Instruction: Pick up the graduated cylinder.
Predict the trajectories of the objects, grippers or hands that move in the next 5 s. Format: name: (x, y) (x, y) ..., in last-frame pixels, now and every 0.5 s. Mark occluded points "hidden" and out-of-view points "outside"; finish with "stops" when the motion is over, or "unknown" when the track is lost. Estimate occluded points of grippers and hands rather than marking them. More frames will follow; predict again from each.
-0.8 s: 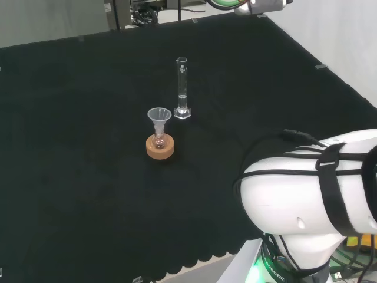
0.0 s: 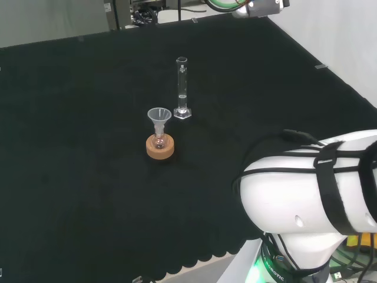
robot's hand: outside outside outside (202, 14) (205, 27) outside (189, 39) (187, 62) (198, 67) (193, 74) (185, 84)

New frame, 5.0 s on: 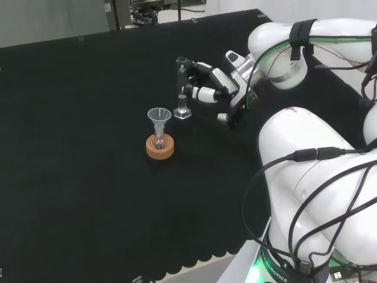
clear graduated cylinder: (183, 89) (183, 89) (183, 89) (183, 89) (183, 89) (183, 88) (184, 86) (185, 85) (188, 81) (191, 77) (194, 72)
robot's hand: (185, 84) (182, 85) (178, 86) (174, 88) (174, 88) (174, 89) (176, 89) (179, 87) (178, 80) (181, 75) (184, 73)

